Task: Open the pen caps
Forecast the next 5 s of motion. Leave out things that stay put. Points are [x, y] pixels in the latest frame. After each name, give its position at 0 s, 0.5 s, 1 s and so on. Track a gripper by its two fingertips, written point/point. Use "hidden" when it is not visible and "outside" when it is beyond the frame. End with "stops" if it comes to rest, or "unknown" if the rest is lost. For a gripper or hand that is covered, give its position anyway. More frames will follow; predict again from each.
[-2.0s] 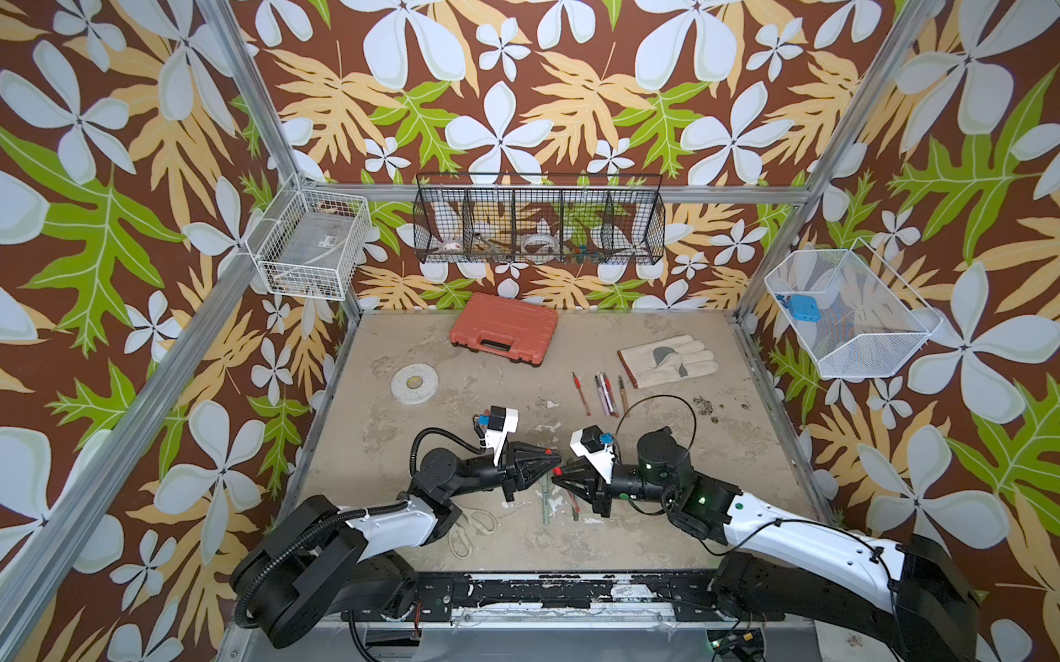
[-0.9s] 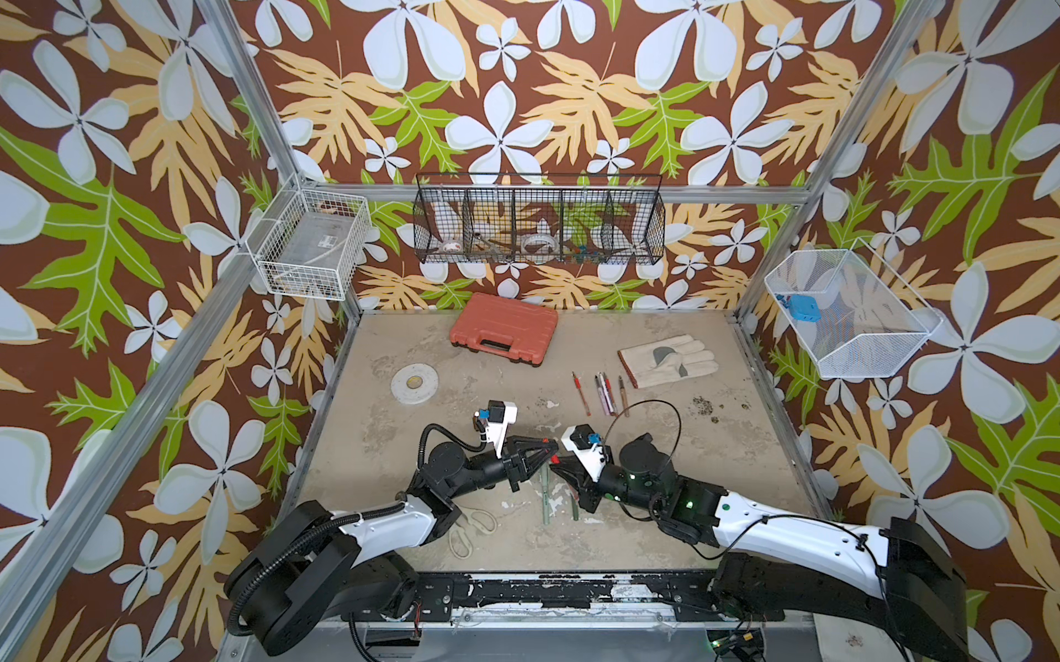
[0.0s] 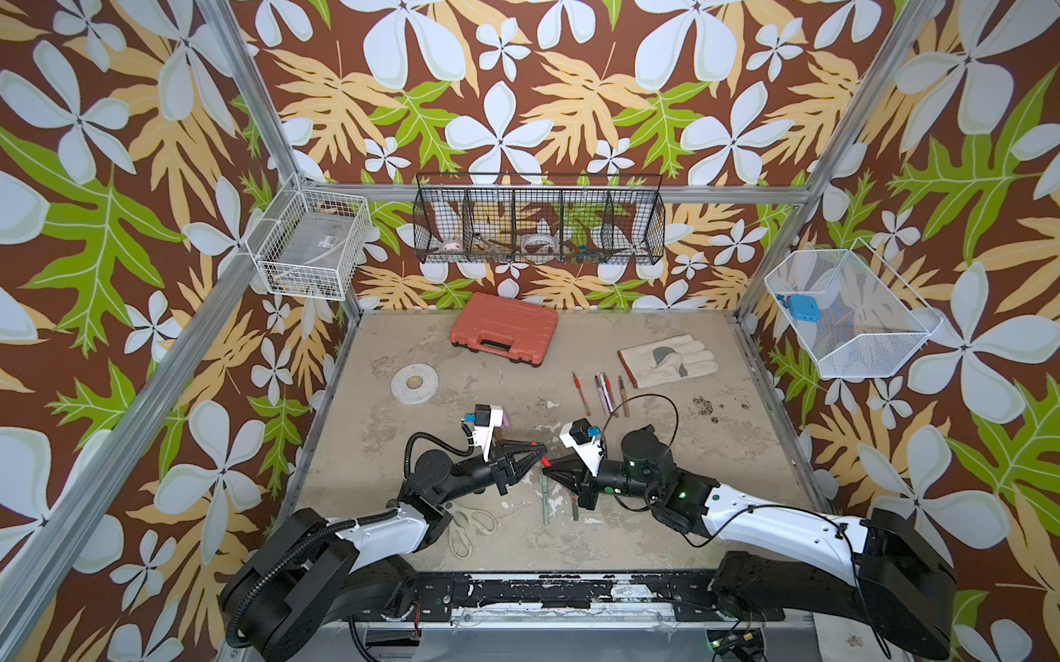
red pen: [552, 478] [560, 489] [576, 480] [602, 454] [610, 444] [619, 440] [636, 433] [643, 430] [637, 425] stops
translucent red pen cap: [540, 449] [533, 439] [518, 425] [514, 421] hidden hidden hidden hidden hidden hidden hidden
robot's left gripper: [543, 445]/[544, 447] [537, 435]/[538, 437] [523, 421]/[525, 422] [510, 416]/[513, 416] [519, 420]/[523, 420] [520, 425]/[524, 425] [521, 428]/[525, 428] [519, 430]/[528, 429] [528, 428]/[538, 429] [534, 427]/[543, 429] [539, 429]/[549, 431]
robot's right gripper: [544, 472]/[544, 471] [550, 484]/[550, 483] [561, 474]/[561, 473] [591, 441]/[592, 440] [599, 436]/[600, 436] [611, 432]/[612, 432] [634, 424]/[635, 424] [649, 424]/[650, 424] [639, 416]/[641, 417] [630, 412]/[638, 413] [633, 394]/[650, 395]

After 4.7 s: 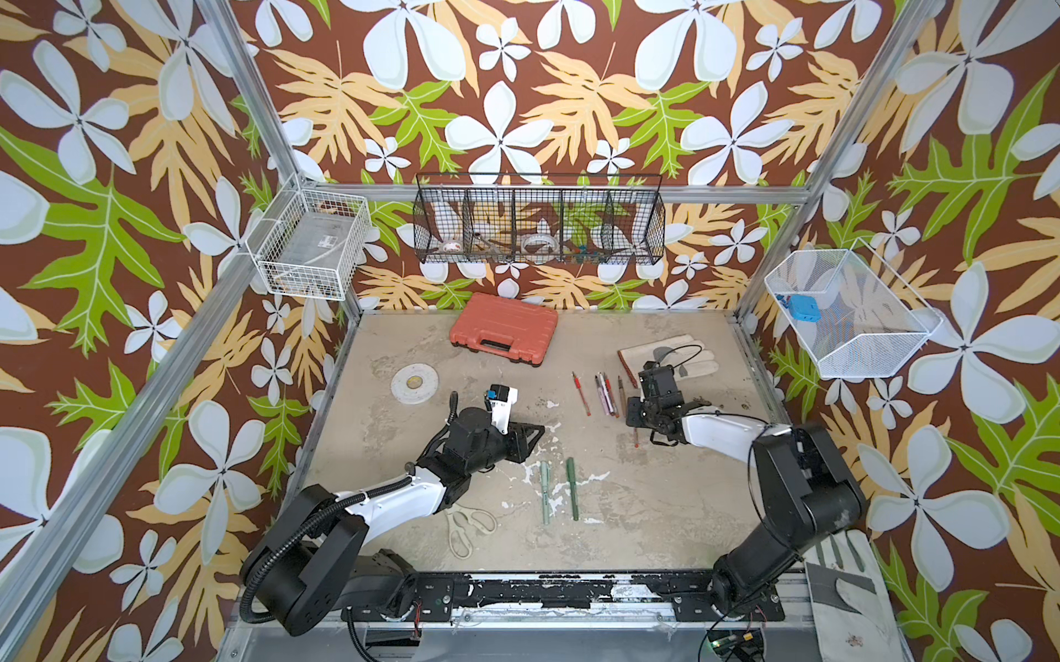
dark green pen: [573, 490] [573, 490] [573, 490] [569, 490] [561, 490] [568, 480] [590, 452] [591, 437] [578, 446] [572, 453] [567, 461]
dark green pen cap: [570, 468] [570, 468] [570, 468] [565, 468] [558, 468] [562, 459] [580, 429] [576, 411] [560, 422] [554, 432] [549, 440]
robot's left gripper: [535, 428]/[544, 430] [539, 431]/[549, 434] [513, 456]/[524, 459] [509, 475]/[522, 475] [509, 476]/[522, 475] [510, 470]/[524, 469] [521, 418]/[536, 418] [530, 417]/[542, 425] [534, 420]/[545, 431] stops
robot's right gripper: [631, 409]/[643, 410] [624, 408]/[642, 406] [592, 480]/[611, 473] [566, 501]/[580, 494] [560, 496]/[570, 492] [577, 488]/[578, 488] [592, 449]/[594, 448] [588, 441]/[590, 440] [579, 451]/[579, 449] [569, 457]/[570, 455] [562, 461]/[563, 460]

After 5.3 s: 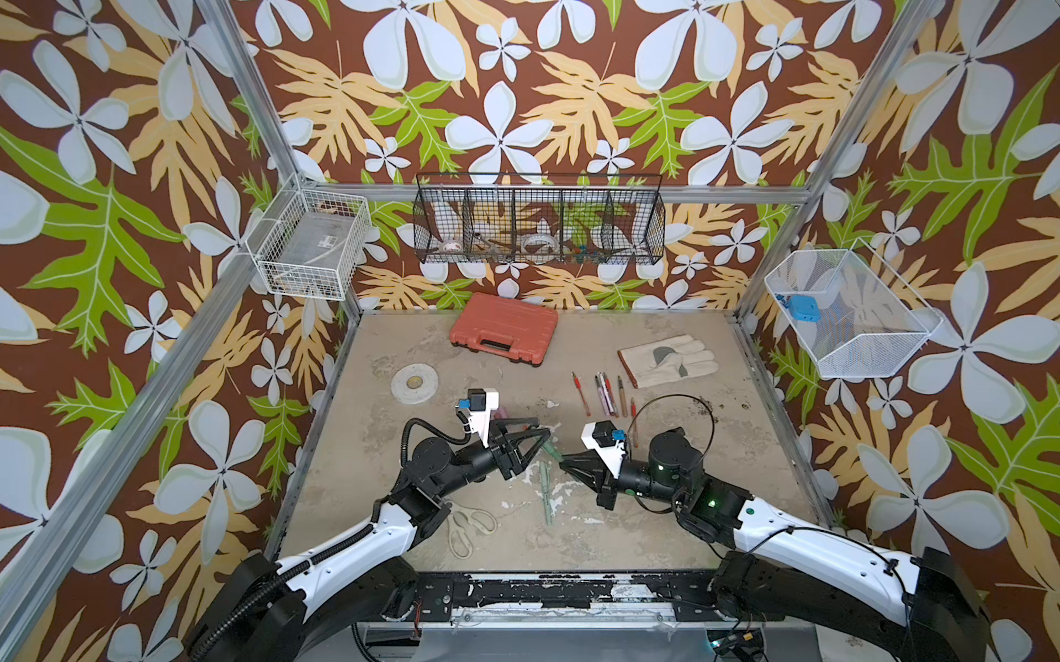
robot's left gripper: [538, 421]/[548, 432] [539, 422]/[549, 432] [539, 425]/[547, 433] [546, 432]/[548, 434] [550, 439]/[552, 442] [553, 442]/[554, 446] [555, 440]/[559, 449] [557, 444]/[559, 447] [560, 444]/[561, 447] [551, 435]/[553, 437] [544, 433]/[546, 435]

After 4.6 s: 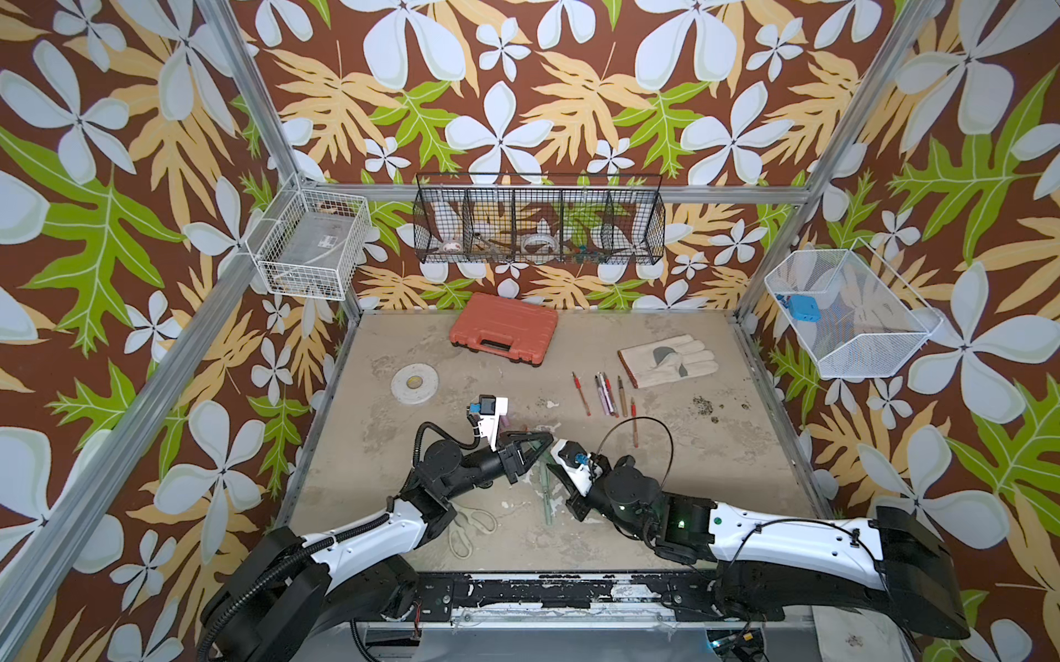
dark green pen: [558, 468] [553, 473] [550, 473] [554, 471] [568, 463] [591, 454] [616, 451] [632, 443] [638, 433] [641, 423] [643, 417]
dark green pen cap: [542, 444] [537, 448] [535, 449] [532, 443] [520, 429] [507, 419] hidden hidden hidden hidden hidden
robot's left gripper: [548, 434]/[550, 436] [543, 435]/[545, 437] [543, 437]/[544, 439] [540, 434]/[542, 436] [536, 426]/[537, 429] [507, 407]/[511, 407] [490, 413]/[495, 411] [459, 421]/[464, 419] [459, 425]/[466, 422] [457, 425]/[473, 418] [464, 418]/[482, 412]
robot's right gripper: [550, 463]/[552, 462] [547, 466]/[548, 464] [542, 472]/[543, 470] [550, 466]/[551, 465] [556, 473]/[556, 471] [592, 440]/[593, 439] [619, 429]/[621, 429] [624, 427]/[626, 427] [647, 425]/[649, 425] [645, 412]/[647, 412] [645, 413]/[654, 414]

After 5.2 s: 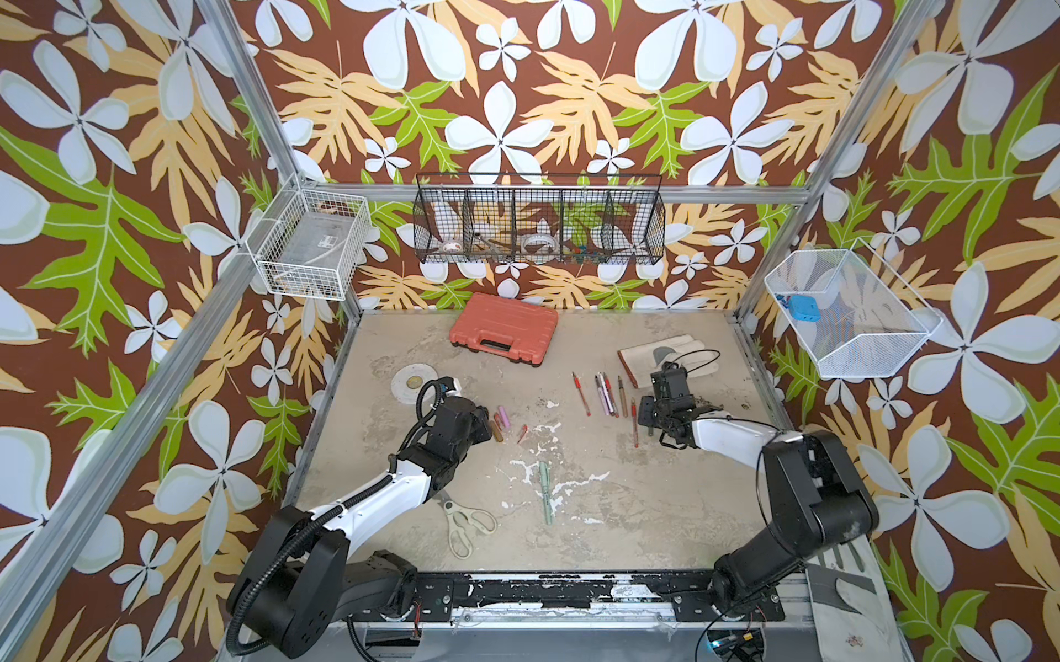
pale mint green pen: [547, 493] [547, 493] [547, 493] [547, 493] [547, 493] [545, 486] [539, 464] [532, 419] [536, 414] [544, 420] [558, 428]
robot's left gripper: [469, 416]/[487, 411] [511, 434]/[527, 434] [534, 469]/[556, 471] [534, 481]/[554, 483] [539, 483]/[554, 485] [543, 481]/[549, 482] [542, 463]/[547, 463] [526, 397]/[531, 396] [534, 395]/[538, 395] [541, 400]/[545, 401] [562, 411]/[565, 412]
robot's right gripper: [647, 408]/[659, 410] [632, 404]/[651, 404] [617, 429]/[636, 427] [618, 432]/[637, 431] [616, 432]/[634, 431] [615, 431]/[633, 429] [617, 429]/[634, 427] [590, 429]/[604, 423] [565, 438]/[573, 428] [570, 440]/[577, 431] [562, 447]/[567, 438]

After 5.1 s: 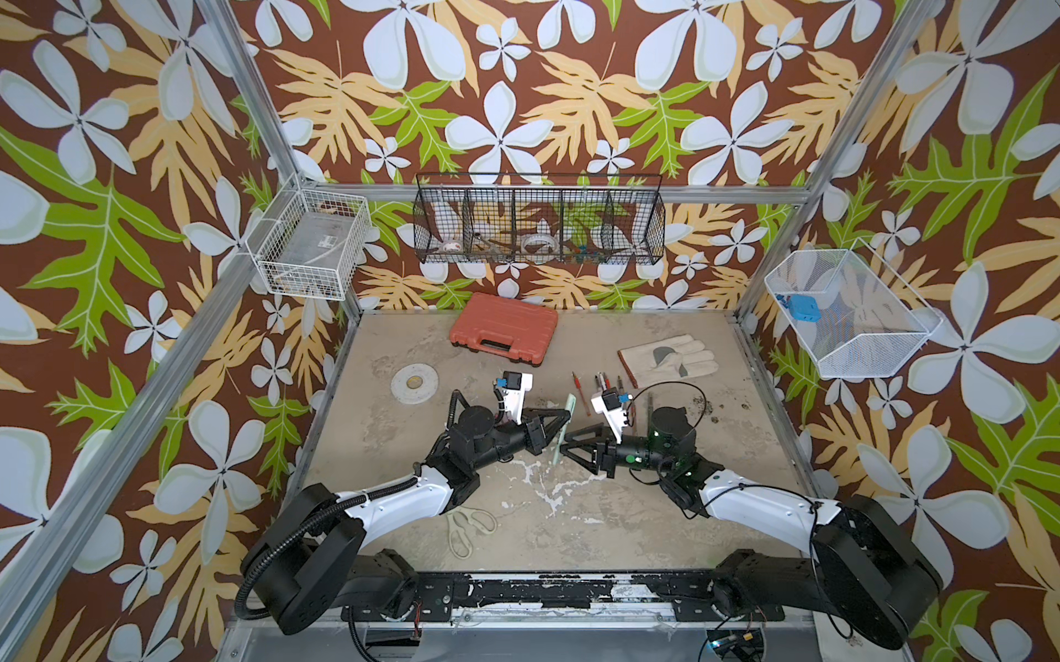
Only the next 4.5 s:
pale mint green pen: [561, 430] [566, 434] [565, 439] [559, 446] [555, 452] [553, 458] [555, 457] [558, 455] [557, 456] [550, 461]
robot's left gripper: [566, 413]/[569, 414] [572, 417]/[575, 418] [565, 409]/[575, 418] [562, 413]/[570, 421] [568, 420]/[570, 423] [561, 423]/[563, 425] [557, 421]/[559, 423] [545, 414]/[547, 416] stops
robot's right gripper: [561, 448]/[565, 439] [560, 447]/[561, 444] [561, 447]/[561, 446] [552, 459]/[552, 458] [552, 467]/[552, 460] [550, 467]/[550, 458] [549, 465]/[549, 464] [552, 451]/[552, 450] [550, 456]/[550, 454] [537, 456]/[538, 454]

